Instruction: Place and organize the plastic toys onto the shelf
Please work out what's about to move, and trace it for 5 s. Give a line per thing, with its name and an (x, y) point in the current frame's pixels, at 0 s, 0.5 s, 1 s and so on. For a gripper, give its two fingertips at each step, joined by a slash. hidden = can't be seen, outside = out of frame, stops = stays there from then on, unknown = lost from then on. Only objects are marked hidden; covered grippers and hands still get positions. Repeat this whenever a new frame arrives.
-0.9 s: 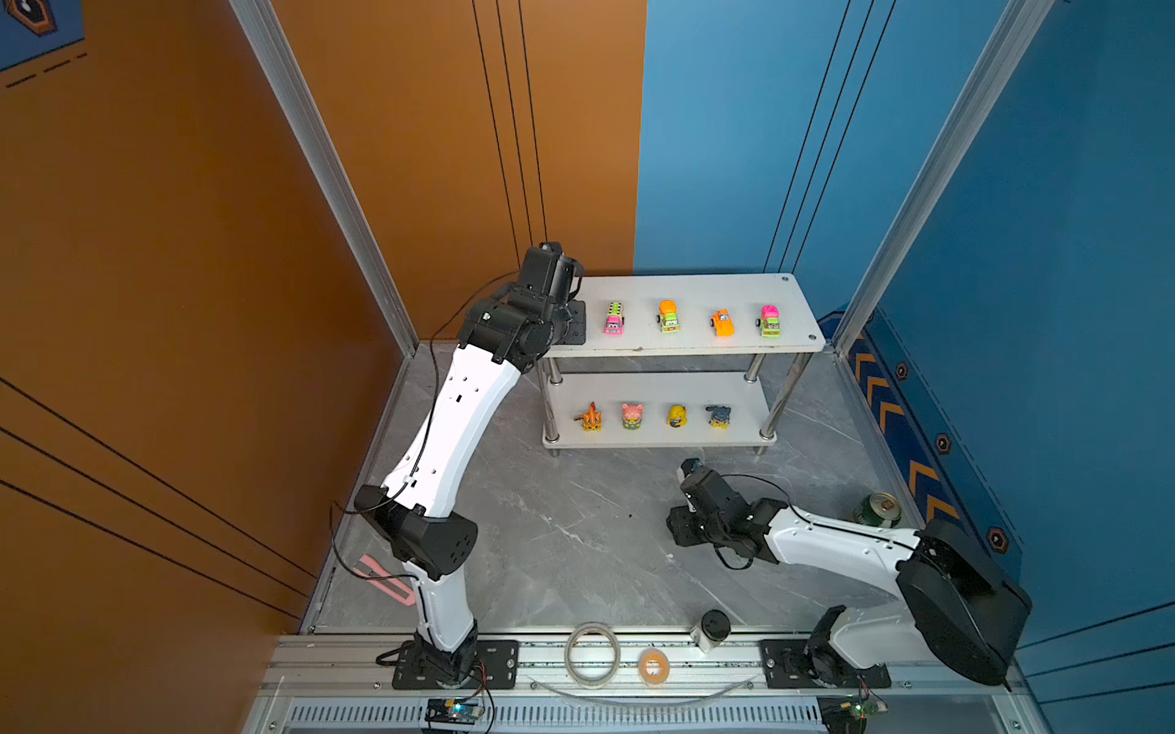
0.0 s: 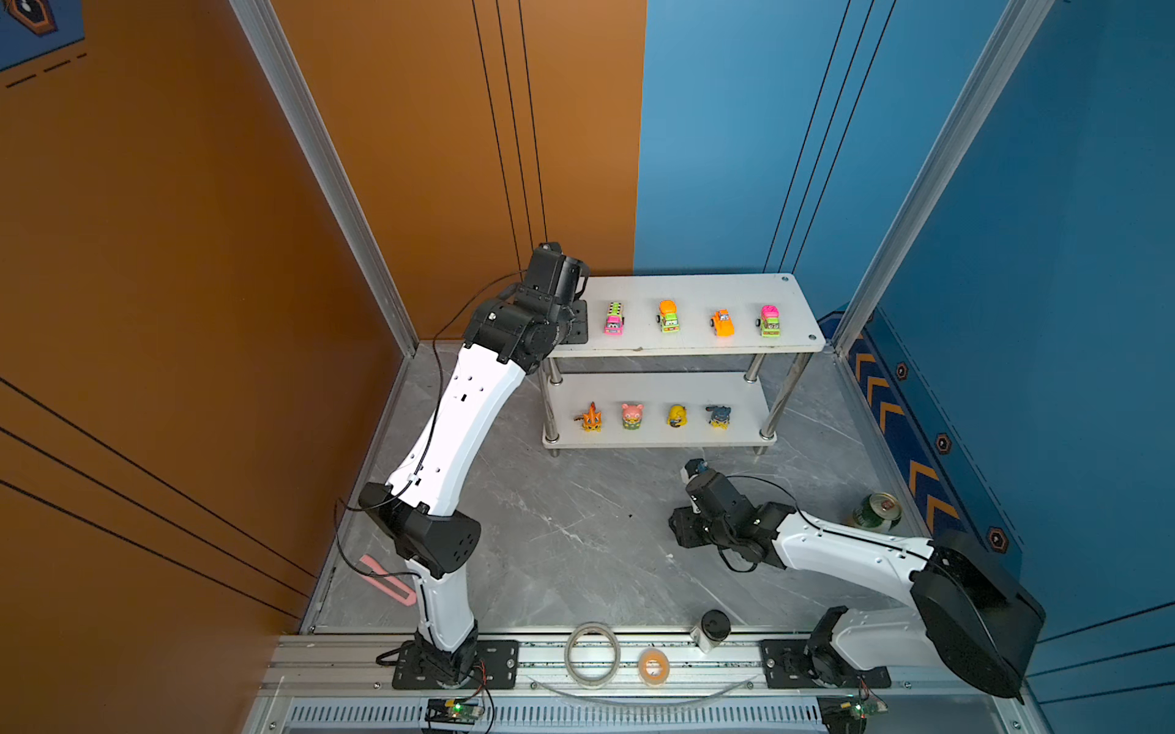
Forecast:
robot's left gripper: (555, 317)/(574, 317) (556, 317)/(578, 316) (560, 317)/(582, 316) (545, 310)/(572, 309) (518, 368)/(575, 377) (532, 450)/(581, 468) (471, 475)/(524, 482) (453, 480)/(500, 482) (466, 454)/(511, 458) (462, 449)/(506, 449) (467, 440)/(510, 441)
robot's right gripper: (670, 523)/(690, 520) (670, 523)/(691, 520) (672, 525)/(692, 522) (677, 518)/(698, 514) (722, 469)/(772, 466) (781, 474)/(838, 485) (775, 477)/(831, 482) (777, 472)/(828, 480) (783, 455)/(832, 466) (776, 441)/(823, 451) (769, 437)/(814, 445)

